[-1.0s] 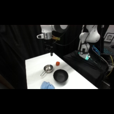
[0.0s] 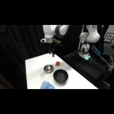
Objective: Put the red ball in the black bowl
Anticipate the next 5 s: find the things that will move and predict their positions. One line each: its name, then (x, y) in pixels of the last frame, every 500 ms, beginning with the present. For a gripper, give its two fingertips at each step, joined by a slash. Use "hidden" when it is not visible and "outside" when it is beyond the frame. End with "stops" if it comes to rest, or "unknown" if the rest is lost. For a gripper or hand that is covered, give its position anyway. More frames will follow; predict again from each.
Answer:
red ball: (58, 64) (58, 64) (58, 64) (58, 64) (58, 64) (58, 63) (58, 62) (58, 61) (57, 61) (56, 61) (56, 63)
robot gripper: (53, 57)/(50, 54) (54, 58)/(52, 56) (56, 60)/(53, 57) (57, 62)/(55, 59) (58, 64)/(57, 61) (58, 65)/(57, 62) (58, 63)/(58, 62) (58, 61)/(57, 60) (57, 62)/(56, 60) (57, 62)/(55, 60) (57, 64)/(55, 62)

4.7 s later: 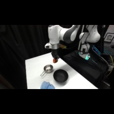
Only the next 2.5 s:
red ball: (55, 61) (56, 65) (57, 70) (58, 72) (60, 74) (61, 77)
robot gripper: (56, 62)/(55, 60) (57, 66)/(56, 64) (58, 70)/(57, 68) (60, 71)/(57, 69) (61, 72)/(56, 69) (63, 73)/(56, 69)

